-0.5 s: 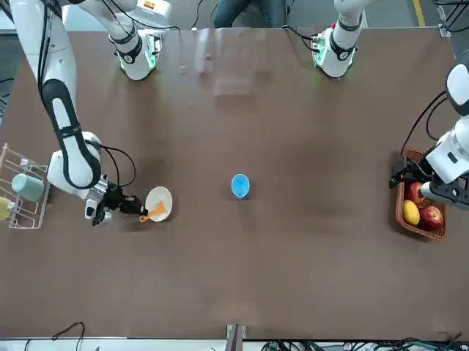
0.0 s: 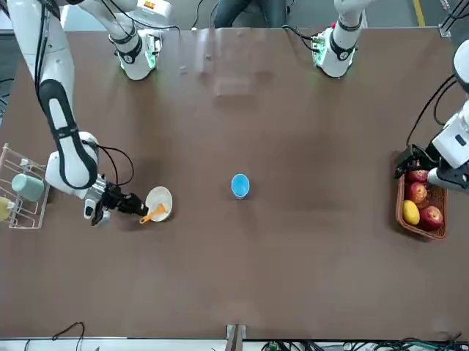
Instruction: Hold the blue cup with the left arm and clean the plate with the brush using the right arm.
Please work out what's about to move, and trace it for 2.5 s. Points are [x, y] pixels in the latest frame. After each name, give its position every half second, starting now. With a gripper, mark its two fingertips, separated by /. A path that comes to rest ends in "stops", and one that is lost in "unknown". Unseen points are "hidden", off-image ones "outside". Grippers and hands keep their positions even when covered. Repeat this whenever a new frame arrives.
left gripper: [148, 210]/[146, 215] [146, 209]/[138, 219] [139, 205]/[129, 212] [106, 182]/[105, 188] [67, 160]/[65, 168] [56, 132]/[53, 140]
right gripper: [395, 175]/[396, 178] [407, 168]/[410, 172] [406, 163]/[408, 167] [402, 156]/[404, 160] [397, 150]/[399, 154] [396, 148]/[397, 153]

